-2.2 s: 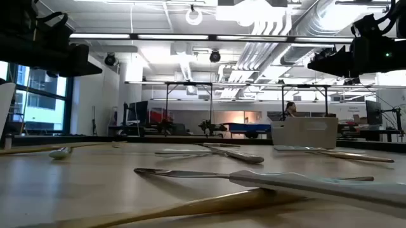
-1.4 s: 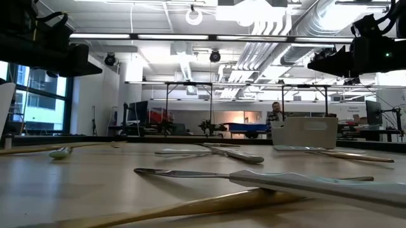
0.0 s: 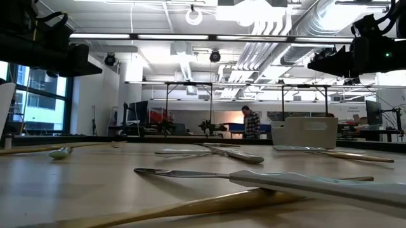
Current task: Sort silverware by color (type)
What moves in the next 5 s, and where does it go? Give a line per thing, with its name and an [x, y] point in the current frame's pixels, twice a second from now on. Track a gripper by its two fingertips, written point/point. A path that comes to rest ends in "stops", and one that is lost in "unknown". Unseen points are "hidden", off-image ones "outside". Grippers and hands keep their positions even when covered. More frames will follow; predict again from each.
white-handled silver utensil: [314, 149] [314, 149] [314, 149] [314, 149] [314, 149] [314, 149] [314, 149] [314, 149] [309, 149] [299, 145] [293, 135]
robot's right gripper: [308, 67]/[308, 67] [308, 67]/[308, 67] [308, 67]/[308, 67] [308, 66]/[308, 66] [315, 28]/[315, 28] [286, 68]/[286, 68] [279, 109]/[279, 111] [292, 138]/[286, 137] [290, 158]/[285, 155] [265, 141]/[265, 141] [237, 80]/[237, 80]

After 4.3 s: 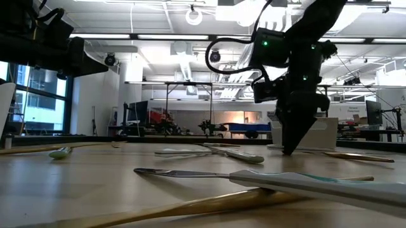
white-handled silver utensil: [302, 149] [296, 139] [289, 129] [286, 124] stops
gold knife: [350, 156] [347, 156] [344, 156] [342, 156] stops
silver knife: [235, 154] [235, 154] [235, 154] [235, 154] [235, 154] [235, 154] [235, 154] [235, 154] [235, 154] [238, 154] [251, 148]
robot's left gripper: [108, 69]/[108, 69] [108, 69]/[108, 69] [108, 69]/[108, 69] [108, 68]/[108, 68] [109, 68]/[109, 68] [113, 59]/[113, 59] [117, 72]/[117, 72] [121, 75]/[121, 75] stops
robot's right gripper: [286, 157]/[285, 156] [231, 90]/[231, 90] [257, 103]/[257, 103] [276, 119]/[276, 119] [275, 119]/[280, 118] [247, 97]/[248, 97] [225, 78]/[226, 78] [229, 88]/[230, 89] [234, 113]/[242, 118] [225, 153]/[236, 155] [238, 166]/[240, 166]

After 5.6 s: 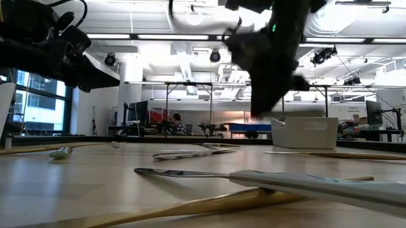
silver knife: [271, 115] [349, 49] hidden hidden hidden hidden hidden hidden hidden hidden hidden
robot's left gripper: [119, 83]/[119, 83] [119, 85]/[119, 85] [117, 88]/[117, 88] [115, 94]/[115, 94] [114, 96]/[114, 96] [114, 97]/[114, 97] [113, 98]/[113, 98] [113, 99]/[113, 99] [113, 99]/[113, 99] [111, 96]/[111, 96] [109, 98]/[109, 98]
robot's right gripper: [255, 115]/[257, 116] [395, 31]/[397, 33] outside outside outside outside outside outside outside outside [276, 113]/[276, 113]

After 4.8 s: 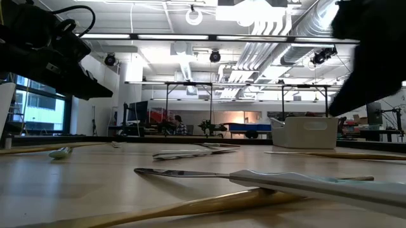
gold knife: [52, 148] [52, 148] [52, 148] [52, 147] [52, 146] [53, 109] [53, 63] [37, 32] [9, 34] [3, 46] hidden
robot's left gripper: [111, 94]/[111, 94] [108, 111]/[106, 110] [103, 124]/[102, 121] [94, 141]/[94, 140] [88, 154]/[87, 154] [98, 142]/[98, 142] [97, 91]/[97, 91] [35, 28]/[35, 28] outside outside outside
robot's right gripper: [323, 115]/[323, 115] [238, 106]/[238, 106] [223, 103]/[223, 103] [222, 101]/[222, 101] stops

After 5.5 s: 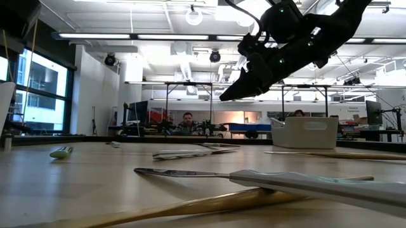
robot's left gripper: outside outside [126, 63]/[126, 63] [159, 91]/[159, 91] [171, 74]/[171, 74] [166, 87]/[166, 87] [163, 89]/[163, 89] [151, 101]/[151, 101] [151, 102]/[151, 102] [148, 106]/[148, 106] [146, 110]/[146, 110]
robot's right gripper: [220, 98]/[220, 98] [216, 93]/[216, 93] [203, 89]/[203, 89] [209, 103]/[209, 103] [210, 109]/[210, 109] [214, 117]/[216, 118] [209, 102]/[211, 103] [210, 99]/[211, 101] [225, 89]/[227, 99] [234, 75]/[240, 98] [204, 89]/[220, 109]

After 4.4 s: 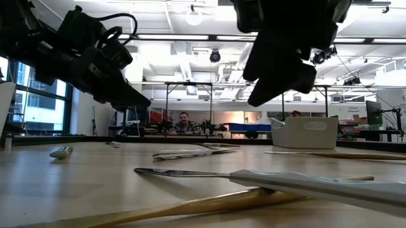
white-handled knife: [282, 182] [282, 182] [282, 182] [280, 165] [274, 120] [261, 64] [277, 37] [305, 36] [318, 59] [322, 69] [272, 70]
gold knife: [213, 205] [213, 205] [213, 205] [220, 205] [240, 206] [256, 206] stops
robot's left gripper: [149, 104]/[149, 104] [146, 110]/[146, 110] [146, 112]/[145, 112] [145, 112]/[145, 112] [145, 112]/[145, 112] [145, 112]/[145, 112] [145, 112]/[145, 112] [151, 100]/[151, 100] [165, 81]/[164, 80] [165, 82]/[164, 81] [162, 89]/[161, 89]
robot's right gripper: [244, 81]/[249, 102] [209, 89]/[223, 108] [213, 125]/[230, 143] [226, 187]/[242, 193] [231, 189]/[232, 189] [236, 69]/[236, 69] [258, 2]/[258, 2] [305, 36]/[305, 36] [314, 52]/[314, 52] [312, 53]/[312, 53] [259, 76]/[259, 76]

